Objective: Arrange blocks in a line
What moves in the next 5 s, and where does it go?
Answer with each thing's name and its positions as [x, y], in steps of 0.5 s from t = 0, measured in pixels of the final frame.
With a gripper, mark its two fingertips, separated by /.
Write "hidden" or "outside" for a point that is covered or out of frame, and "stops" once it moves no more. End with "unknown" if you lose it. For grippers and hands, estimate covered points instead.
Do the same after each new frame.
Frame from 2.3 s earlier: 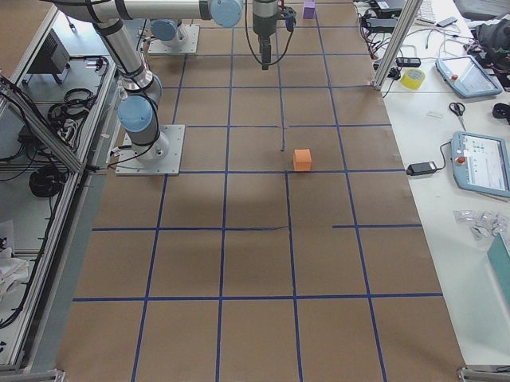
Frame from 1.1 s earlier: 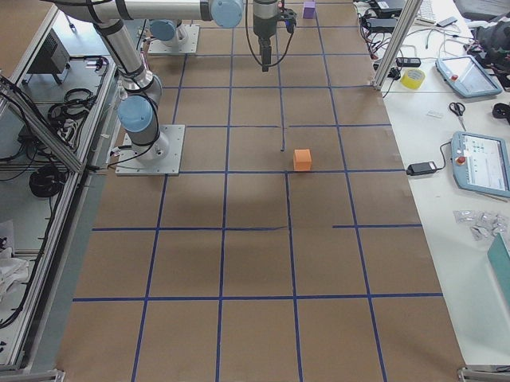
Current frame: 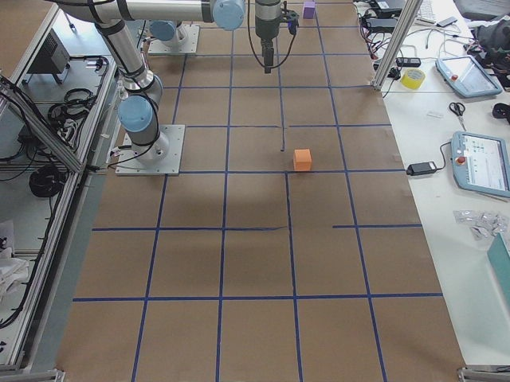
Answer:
orange block: [302, 160] [302, 160] [302, 160] [302, 160] [302, 160] [302, 160] [302, 161] [303, 154] [304, 137] [306, 120] [305, 102]
robot's right gripper: [265, 58]/[268, 73] [271, 68]/[271, 84] [281, 90]/[280, 108] [301, 116]/[303, 134] [306, 138]/[310, 155] [307, 147]/[310, 164] [305, 153]/[309, 170] [304, 156]/[307, 169] [304, 152]/[307, 162] [310, 124]/[312, 133] [309, 89]/[310, 97]

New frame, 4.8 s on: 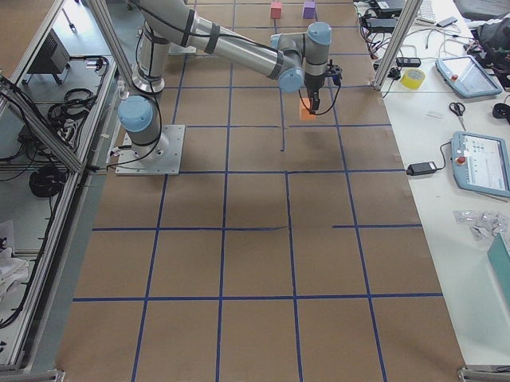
orange block: [307, 109] [302, 89] [298, 76] stops
robot's left gripper: outside outside outside outside outside outside outside outside [292, 8]/[294, 17] [300, 43]/[301, 52] [300, 63]/[301, 72]
robot's right gripper: [310, 100]/[311, 108] [307, 78]/[307, 86] [301, 72]/[301, 80] [299, 72]/[298, 80] [298, 66]/[298, 78] [300, 50]/[299, 63] [300, 47]/[302, 61] [286, 58]/[289, 73] [279, 59]/[281, 74] [274, 53]/[277, 69] [271, 53]/[274, 68]

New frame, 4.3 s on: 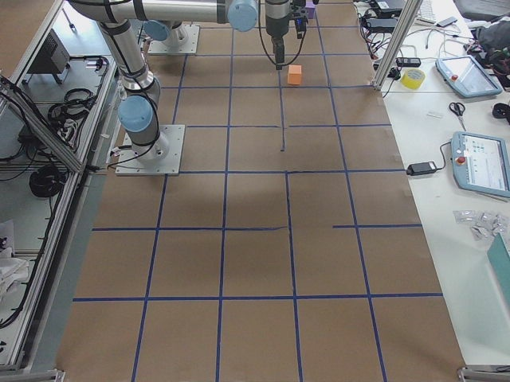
orange block: [295, 75] [295, 75] [295, 75] [287, 70] [271, 62] [264, 58] [262, 58] [262, 58] [262, 58] [263, 57] [263, 54]
robot's left gripper: [298, 28]/[300, 37] [300, 55]/[302, 64] [299, 68]/[300, 78] [301, 70]/[302, 79] [301, 68]/[302, 73] [307, 42]/[307, 42] [298, 38]/[299, 40] [279, 40]/[285, 49] [262, 48]/[270, 58] [260, 52]/[267, 62] [266, 52]/[271, 60]

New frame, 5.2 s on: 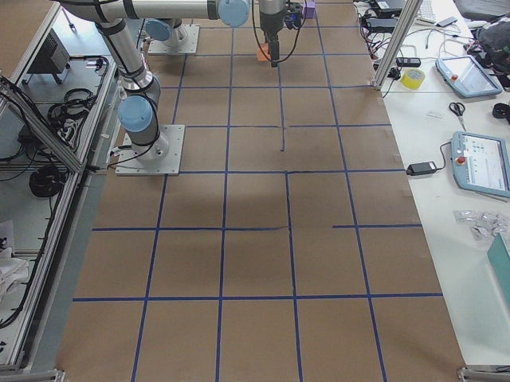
orange block: [264, 53] hidden hidden hidden hidden [290, 10] stops
robot's left gripper: [267, 48]/[270, 54] [276, 11]/[277, 15] outside outside [300, 3]/[301, 7] [297, 4]/[298, 8] [295, 8]/[296, 11] [294, 9]/[295, 12] [294, 10]/[295, 14] [294, 6]/[296, 14] outside

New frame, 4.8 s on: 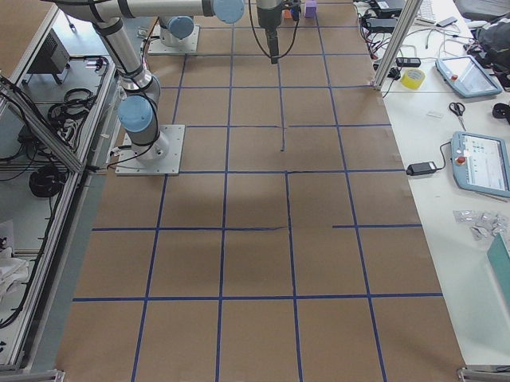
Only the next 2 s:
robot's left gripper: outside/[294, 5] outside outside outside outside
robot's right gripper: [270, 49]/[272, 64] [260, 50]/[262, 65] stops

